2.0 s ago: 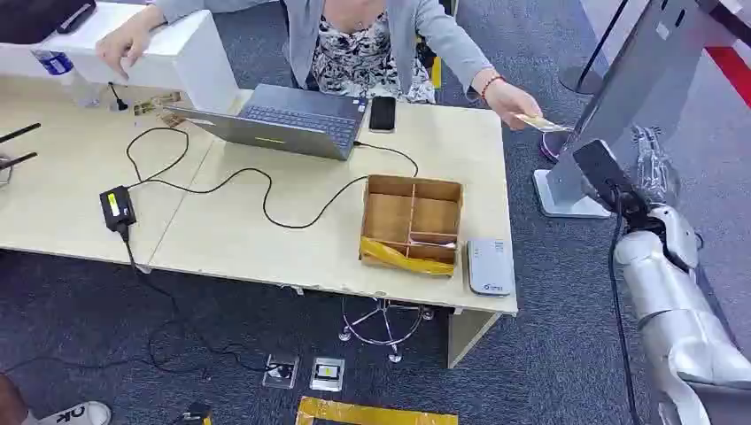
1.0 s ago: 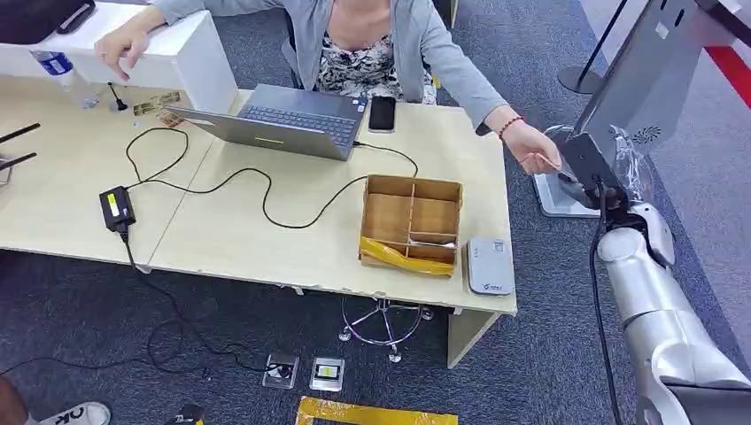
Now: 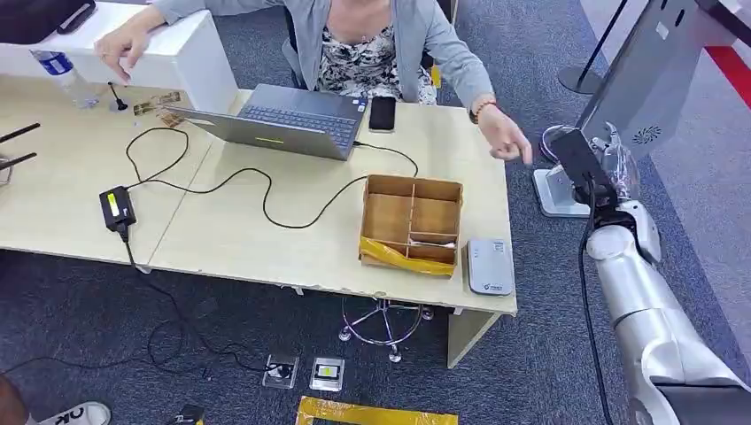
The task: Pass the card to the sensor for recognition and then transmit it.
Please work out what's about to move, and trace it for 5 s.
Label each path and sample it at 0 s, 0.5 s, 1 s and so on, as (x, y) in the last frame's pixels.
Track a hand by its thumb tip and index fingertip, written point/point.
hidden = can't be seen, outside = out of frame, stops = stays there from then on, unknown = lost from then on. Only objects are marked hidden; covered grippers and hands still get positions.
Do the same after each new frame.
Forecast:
robot hand: (581, 155)/(593, 142) (569, 185)/(580, 173) (556, 215)/(566, 204) (534, 237)/(543, 227) (508, 245)/(516, 236) (500, 241)/(508, 231) (496, 195)/(504, 183) (476, 163)/(483, 150) (473, 164)/(481, 151) (470, 161)/(478, 148) (459, 165)/(470, 140)
human hand on the right: (514, 150)/(528, 163) (465, 124)/(475, 137) (416, 98)/(422, 112) (384, 79)/(385, 93) (381, 75)/(379, 89) (382, 77)/(383, 92) (386, 81)/(390, 100) (413, 98)/(422, 112) (450, 154)/(470, 161) (459, 158)/(476, 160) (454, 144)/(471, 153)

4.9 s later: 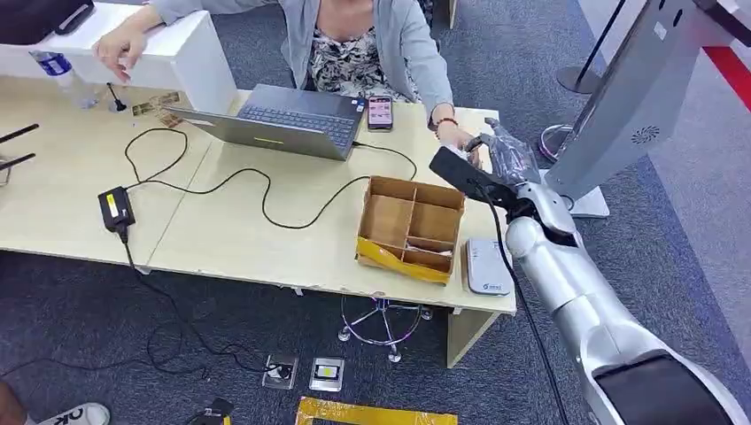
robot hand: (461, 163)/(468, 147) (461, 167)/(487, 117) (506, 160)/(539, 110) (534, 199)/(567, 141) (522, 257)/(549, 176) (481, 253)/(491, 181) (464, 258)/(473, 202) (459, 260)/(471, 205) (456, 259)/(471, 202) (456, 251)/(474, 195) (457, 253)/(475, 203)
human hand on the right: (455, 154)/(474, 163) (449, 115)/(462, 120) (429, 108)/(438, 108) (355, 78)/(348, 76) (373, 80)/(379, 96) (376, 79)/(383, 94) (374, 79)/(377, 92) (376, 104)/(381, 115) (380, 135)/(388, 144) (387, 178)/(400, 183) (389, 174)/(403, 173)

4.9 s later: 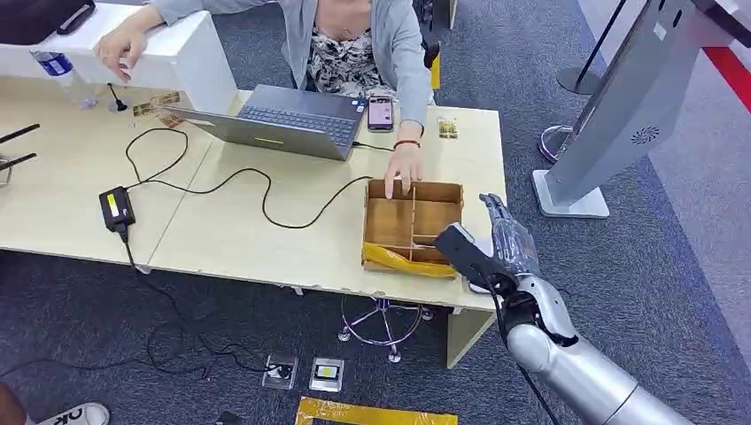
robot hand: (465, 243)/(481, 196) (425, 292)/(451, 229) (426, 275)/(453, 213) (428, 257)/(455, 198) (428, 255)/(458, 198) (432, 262)/(463, 205) (433, 265)/(462, 208) (428, 265)/(455, 208) (429, 271)/(455, 214) (430, 277)/(454, 221) (433, 280)/(458, 224)
human hand on the right: (388, 196)/(406, 193) (391, 85)/(391, 95) (398, 92)/(402, 102) (404, 100)/(412, 109) stops

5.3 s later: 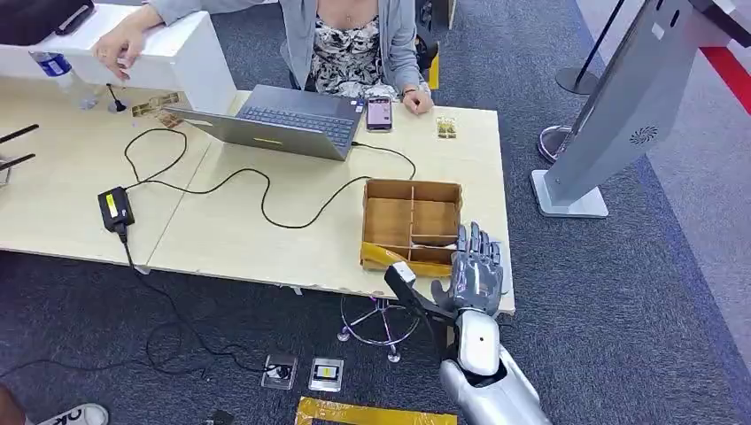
robot hand: (435, 281)/(461, 225) (436, 282)/(462, 227) (436, 280)/(461, 223) (431, 277)/(453, 217) (423, 278)/(440, 218) (419, 276)/(431, 214) (424, 267)/(436, 206) (428, 265)/(437, 211) (437, 256)/(440, 232) (441, 254)/(444, 238) (444, 251)/(447, 238)
human hand on the right: (407, 103)/(417, 112) (407, 103)/(417, 112) (403, 101)/(414, 112) (385, 92)/(403, 116) (381, 90)/(398, 117) (387, 91)/(396, 117) stops

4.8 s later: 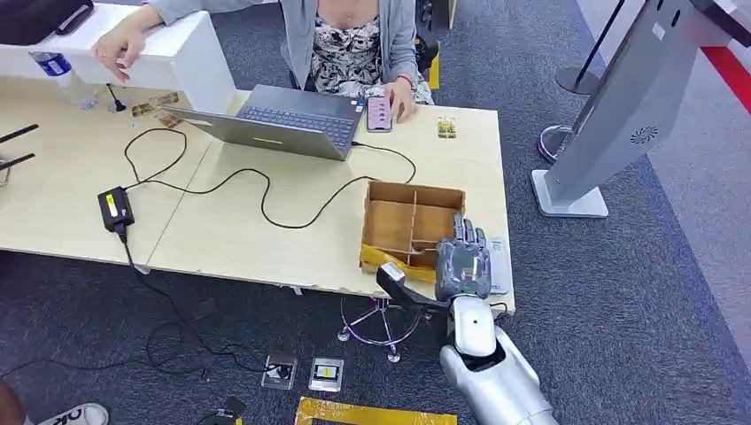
yellow patterned card: (432, 250) (435, 246) (443, 219) (458, 156) (453, 143) (448, 144) (440, 108) (444, 124) stops
robot hand: (444, 254)/(446, 241) (445, 248)/(447, 233) (452, 218)/(456, 202) (468, 153)/(474, 133) (464, 139)/(469, 118) (455, 150)/(465, 119) (427, 164)/(466, 103) (552, 167)/(588, 123) outside outside outside
human hand on the right: (387, 95)/(393, 119) (378, 93)/(390, 116) (381, 93)/(394, 117) (402, 96)/(408, 121) (441, 123)/(460, 124) (448, 136)/(467, 133) (437, 105)/(446, 113) (440, 113)/(452, 116) (374, 88)/(368, 94) (368, 82)/(368, 96) (381, 85)/(390, 103)

